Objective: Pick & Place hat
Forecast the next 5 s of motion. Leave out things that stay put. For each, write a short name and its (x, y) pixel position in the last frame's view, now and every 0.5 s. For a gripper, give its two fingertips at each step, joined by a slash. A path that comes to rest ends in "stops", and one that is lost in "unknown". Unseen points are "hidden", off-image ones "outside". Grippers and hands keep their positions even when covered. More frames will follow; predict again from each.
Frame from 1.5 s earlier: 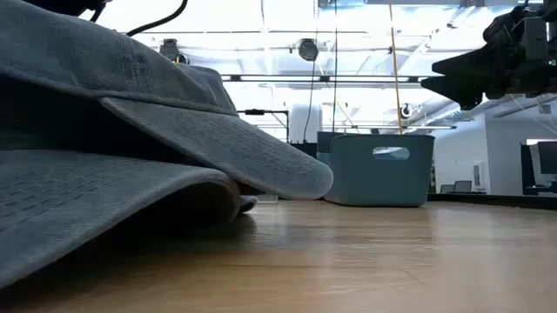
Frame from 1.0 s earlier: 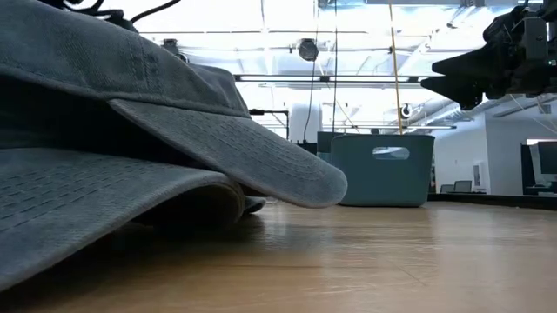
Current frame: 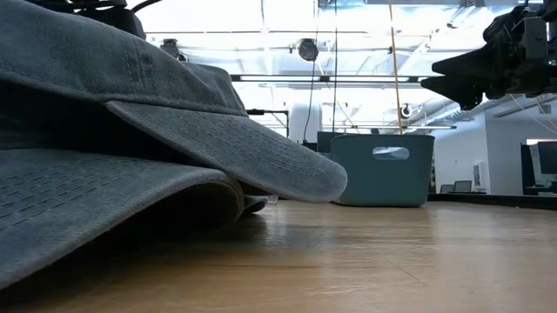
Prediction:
gray baseball cap: (187, 167) (187, 167) (187, 167) (187, 167) (187, 167) hidden hidden (211, 3) (232, 9) (259, 57) (280, 70)
gray baseball cap: (148, 103) (148, 103) (148, 103) (148, 103) (149, 104) (152, 107) (154, 110) (154, 110) (154, 110) (154, 110) (158, 113)
robot's left gripper: (143, 125)/(129, 124) (145, 110)/(138, 107) (149, 127)/(140, 127) (149, 128)/(137, 127) (146, 140)/(137, 141) (159, 106)/(158, 106) (187, 24)/(186, 24) outside outside outside outside
robot's right gripper: (431, 72)/(422, 86) (431, 72)/(422, 86) (431, 72)/(422, 85) (431, 72)/(422, 86) (431, 72)/(422, 86) (431, 72)/(422, 85) (431, 72)/(422, 86) (431, 72)/(422, 86) (431, 65)/(422, 80) (429, 46)/(422, 71) (417, 50)/(413, 76)

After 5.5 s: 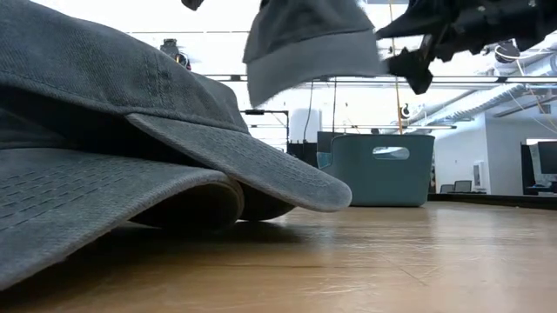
gray baseball cap: (312, 39) (292, 29) (291, 31) (303, 43) (311, 53) (307, 57) (304, 61) (307, 61) (311, 55) (312, 42) (323, 90)
robot's right gripper: (373, 37)/(368, 66) (353, 52)/(350, 76) (353, 15)/(352, 33) outside/(310, 5) outside outside outside/(303, 13) outside/(303, 13) outside outside (340, 4)/(340, 4)

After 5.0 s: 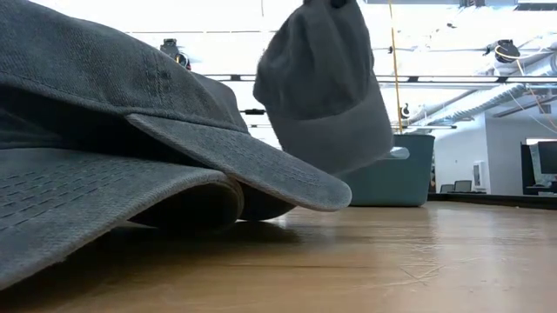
gray baseball cap: (323, 90) (348, 10) (358, 5) (377, 35) (412, 57) (399, 67) (372, 93) (367, 109) (367, 121) (370, 125) (373, 128)
robot's right gripper: (340, 4)/(340, 4) outside outside outside outside (403, 18)/(403, 18) (366, 37)/(366, 37) (372, 67)/(372, 67) (376, 80)/(376, 80) (372, 91)/(372, 91) (370, 93)/(370, 93)

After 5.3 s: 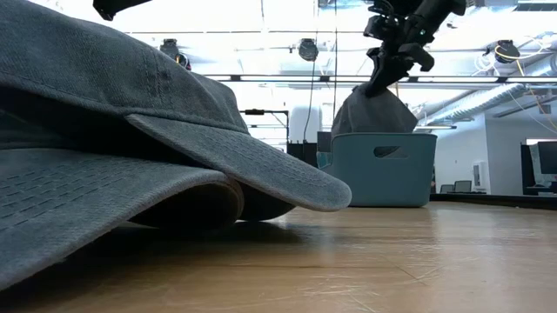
gray baseball cap: (375, 130) (382, 132) (385, 122) (377, 130) (368, 138) (360, 146) (372, 158) (377, 168) stops
robot's right gripper: (366, 93)/(366, 93) (386, 102)/(386, 102) (396, 87)/(396, 87) (378, 113)/(378, 113) (366, 136)/(366, 136) (342, 118)/(342, 118) (354, 139)/(354, 139) (354, 147)/(354, 147) (359, 147)/(359, 145) (359, 105)/(366, 95) (370, 113)/(370, 113)

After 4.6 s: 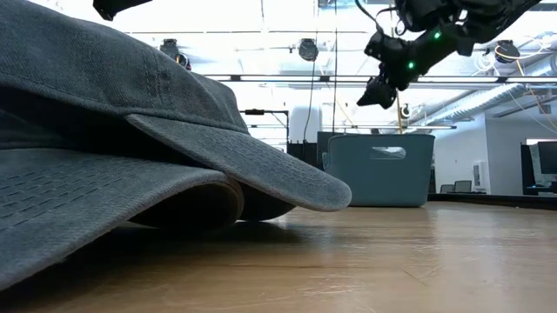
robot's right gripper: (358, 102)/(365, 93) (370, 116)/(370, 116) (373, 170)/(373, 170) (369, 150)/(369, 150) (366, 157)/(366, 157) (369, 175)/(369, 175) (370, 121)/(370, 121) (372, 65)/(372, 65) (383, 56)/(383, 56) (407, 42)/(407, 42) (415, 41)/(415, 41)

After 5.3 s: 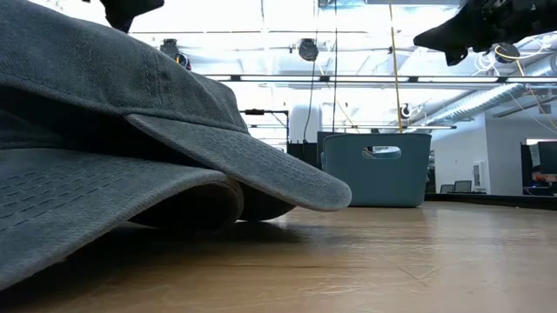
gray baseball cap: (158, 113) (158, 113) (158, 113) (170, 117) (185, 122) (193, 126) (193, 126) (204, 132) (197, 114) (220, 90) (267, 66)
gray baseball cap: (65, 196) (65, 196) (65, 196) (74, 196) (85, 198) (91, 198) (91, 200) (95, 196) (96, 195) (93, 195) (88, 197)
robot's left gripper: outside (173, 3)/outside outside (101, 74)/outside (153, 53)/(68, 89) (179, 70)/(120, 101) (167, 99)/(103, 121) (164, 103)/(118, 120) (141, 87)/(140, 88) outside outside
robot's right gripper: (414, 41)/(414, 41) (414, 42)/(414, 42) (409, 42)/(409, 42) (408, 33)/(408, 33) (408, 32)/(408, 32) (408, 30)/(408, 30) (408, 29)/(408, 29) (408, 29)/(408, 29) (403, 32)/(403, 32) (403, 32)/(403, 32) (401, 28)/(401, 28)

